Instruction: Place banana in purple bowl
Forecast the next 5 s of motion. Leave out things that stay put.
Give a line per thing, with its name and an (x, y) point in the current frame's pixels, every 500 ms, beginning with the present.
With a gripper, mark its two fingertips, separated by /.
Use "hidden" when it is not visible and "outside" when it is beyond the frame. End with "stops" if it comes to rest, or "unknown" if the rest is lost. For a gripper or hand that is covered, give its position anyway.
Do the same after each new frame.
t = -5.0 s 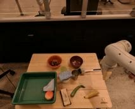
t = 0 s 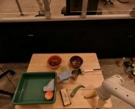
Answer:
yellow banana: (92, 95) (90, 92) (89, 89) (88, 87) (86, 84) (85, 82) (84, 79) (82, 77) (81, 74) (80, 71) (78, 69)
robot's right gripper: (98, 108)/(93, 90) (97, 107)/(93, 93) (96, 102)/(95, 99) (96, 98)/(96, 96) (94, 94)/(94, 92) (93, 90)/(92, 88) (90, 85)/(90, 84) (88, 80)/(88, 79) (86, 76)/(86, 75) (84, 73)/(84, 72) (82, 70)/(82, 69)

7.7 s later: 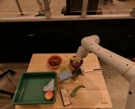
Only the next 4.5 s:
yellow banana: (73, 59) (74, 59) (74, 59) (73, 59) (73, 59) (73, 59) (74, 59) (74, 59) (75, 59) (76, 61)
robot's right gripper: (76, 60)/(76, 59) (77, 60)/(77, 59) (77, 60)/(76, 59) (75, 60)/(74, 59) (75, 59)/(74, 59) (75, 60)/(74, 59) (75, 60)/(75, 59) (76, 60)/(76, 59) (78, 63)/(75, 57) (80, 65)/(75, 55)

